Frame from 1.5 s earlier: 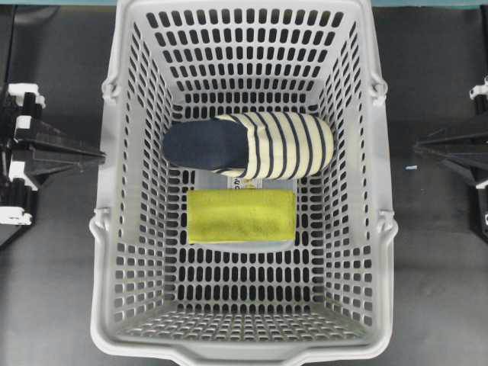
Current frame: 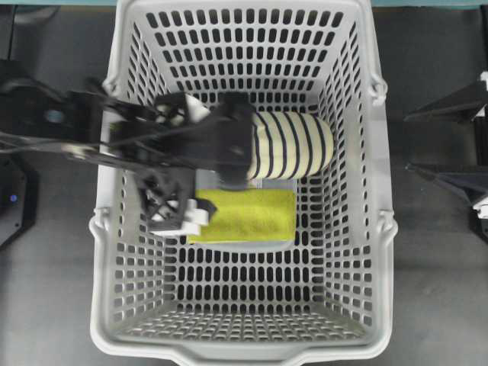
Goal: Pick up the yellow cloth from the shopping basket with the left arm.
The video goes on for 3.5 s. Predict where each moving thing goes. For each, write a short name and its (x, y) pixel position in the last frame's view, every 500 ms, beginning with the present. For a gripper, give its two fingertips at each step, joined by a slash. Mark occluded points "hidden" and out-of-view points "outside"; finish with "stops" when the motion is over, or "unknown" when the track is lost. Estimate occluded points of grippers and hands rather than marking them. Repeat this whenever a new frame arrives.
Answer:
yellow cloth: (241, 217) (241, 217) (240, 216) (236, 216) (239, 200) (234, 185) stops
left gripper: (215, 124)/(216, 208) (222, 157)/(222, 226) (228, 187)/(226, 238) (226, 204)/(225, 221) (226, 187)/(226, 196) (222, 171)/(221, 180) stops

